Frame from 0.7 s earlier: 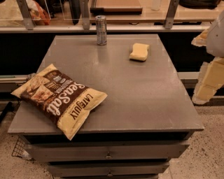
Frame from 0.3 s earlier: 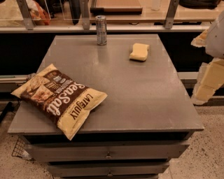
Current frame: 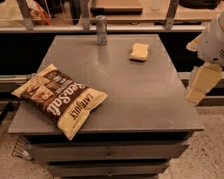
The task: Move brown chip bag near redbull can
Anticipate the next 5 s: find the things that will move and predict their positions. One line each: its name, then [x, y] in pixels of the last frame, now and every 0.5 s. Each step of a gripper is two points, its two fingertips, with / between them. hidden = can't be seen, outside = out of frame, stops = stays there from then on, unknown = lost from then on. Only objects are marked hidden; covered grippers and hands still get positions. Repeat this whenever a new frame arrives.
brown chip bag: [58, 99] [58, 99] [58, 99] [58, 99] [57, 98] [60, 92] [72, 76] [84, 60] [87, 52] [89, 45] [98, 40]
robot gripper with yellow fingers: [189, 103]/[188, 47] [152, 111]/[157, 60] [119, 117]/[128, 71] [93, 121]/[103, 80] [80, 115]/[90, 87] [77, 100]/[84, 88] [88, 80]/[93, 73] [98, 59]/[101, 58] [102, 48]/[104, 50] [104, 42]/[106, 44] [112, 38]/[114, 40]

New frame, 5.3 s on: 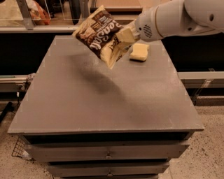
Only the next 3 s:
brown chip bag: [104, 37] [112, 42] [114, 47] [114, 52] [113, 54] stops
robot gripper with yellow fingers: [117, 36]/[119, 37] [123, 41]/[125, 42] [125, 47]/[126, 48] [125, 51]/[126, 52] [124, 54]/[125, 55] [117, 59]/[129, 50] [118, 57]/[135, 46]

